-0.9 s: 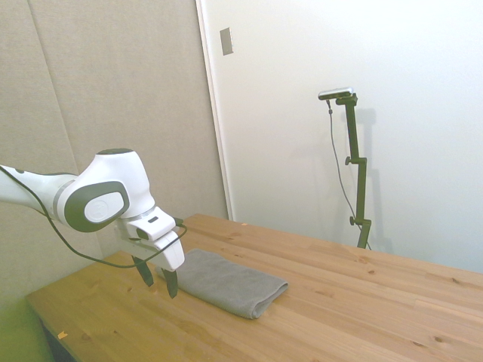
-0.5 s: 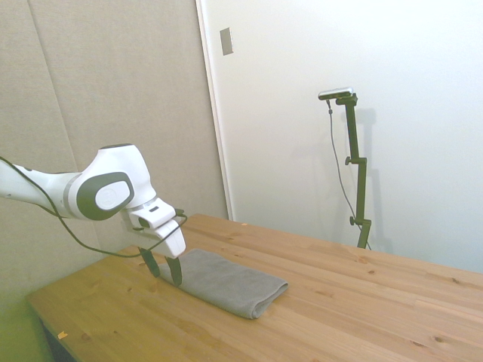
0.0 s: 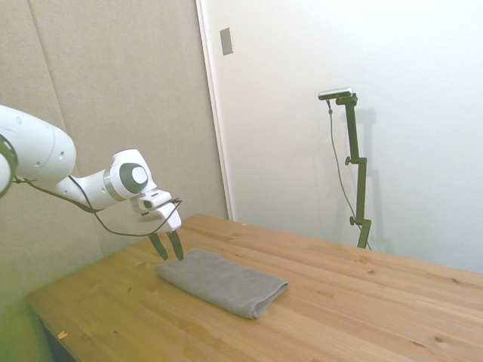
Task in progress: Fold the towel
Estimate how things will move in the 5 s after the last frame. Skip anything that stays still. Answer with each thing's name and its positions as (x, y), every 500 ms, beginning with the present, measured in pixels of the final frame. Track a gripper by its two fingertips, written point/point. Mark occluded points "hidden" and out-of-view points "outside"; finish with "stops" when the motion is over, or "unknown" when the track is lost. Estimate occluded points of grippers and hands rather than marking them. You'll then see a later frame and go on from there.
gray towel: (223, 283) (223, 283) (223, 283) (223, 283) (223, 283) (223, 282) (226, 283) (227, 276) (238, 274) (248, 283) (255, 291)
gripper: (180, 257)/(167, 257) (181, 252)/(171, 255) (181, 253)/(171, 256) (189, 254)/(179, 258) (191, 255)/(182, 260) (190, 259)/(185, 261) (194, 260)/(191, 260) (203, 237)/(203, 237) (231, 240)/(231, 240) (248, 261)/(248, 261) (264, 276)/(264, 276)

